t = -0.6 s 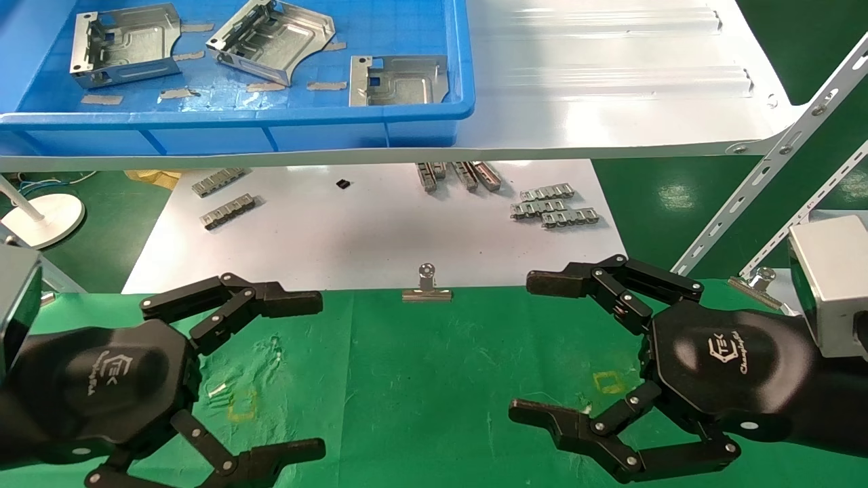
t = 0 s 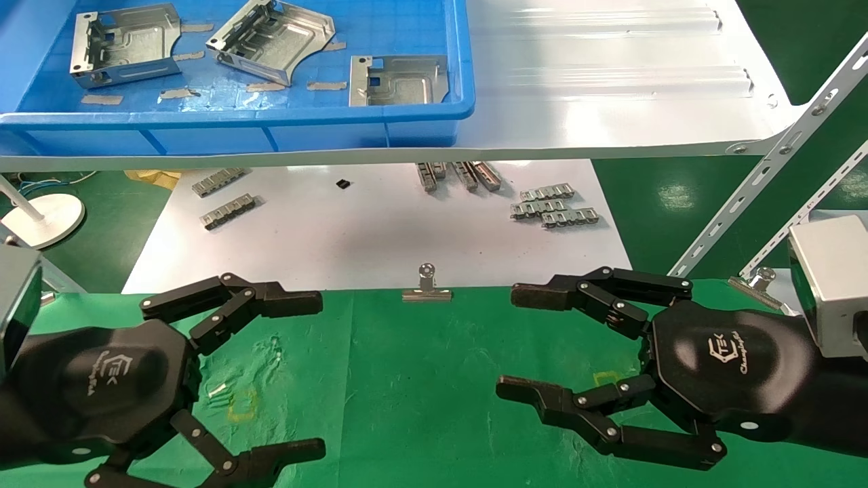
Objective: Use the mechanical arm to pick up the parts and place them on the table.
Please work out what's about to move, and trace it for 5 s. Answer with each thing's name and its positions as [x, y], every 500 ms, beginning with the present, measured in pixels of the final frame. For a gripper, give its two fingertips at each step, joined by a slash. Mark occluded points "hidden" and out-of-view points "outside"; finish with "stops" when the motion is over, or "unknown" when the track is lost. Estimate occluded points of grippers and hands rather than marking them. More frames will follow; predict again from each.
stamped silver metal bracket: [271, 39] [271, 39] [271, 39] [271, 39] [271, 39] [271, 39] [271, 39] [270, 38] [261, 78] [241, 182] [222, 286]
robot's left gripper: [339, 436]/[334, 315] [339, 436]/[334, 315] [338, 435]/[334, 314] [345, 235]/[318, 154] outside [275, 12]/outside [277, 22]/outside [272, 17]/[246, 5] outside [319, 7]/outside [277, 171]/[274, 158]
robot's right gripper: [578, 369]/[579, 293] [568, 344]/[569, 311] [566, 331]/[566, 323] [566, 330]/[566, 325] [566, 330]/[566, 325] [566, 330]/[566, 325] [566, 333]/[566, 321] [569, 351]/[570, 306] [581, 374]/[581, 290] [589, 386]/[588, 284] [590, 386]/[589, 284]

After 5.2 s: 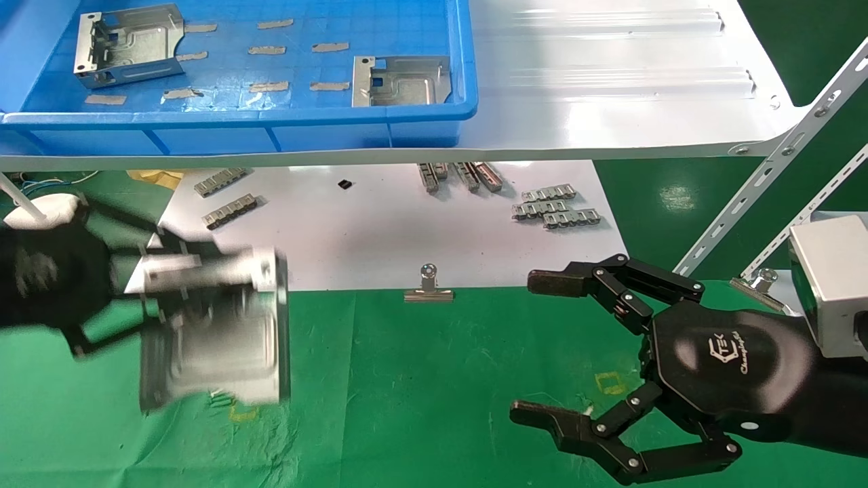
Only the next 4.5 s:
stamped silver metal bracket: [214, 328] [226, 385] [222, 405] [237, 393] stops
robot's left gripper: [267, 256]/[265, 243] [262, 338]/[262, 328] [262, 359]/[262, 349] [261, 329]/[257, 307] [260, 323]/[247, 278] [276, 332]/[260, 268] [297, 339]/[282, 265] [316, 361]/[304, 274] [334, 415]/[328, 303] [340, 446]/[336, 320]

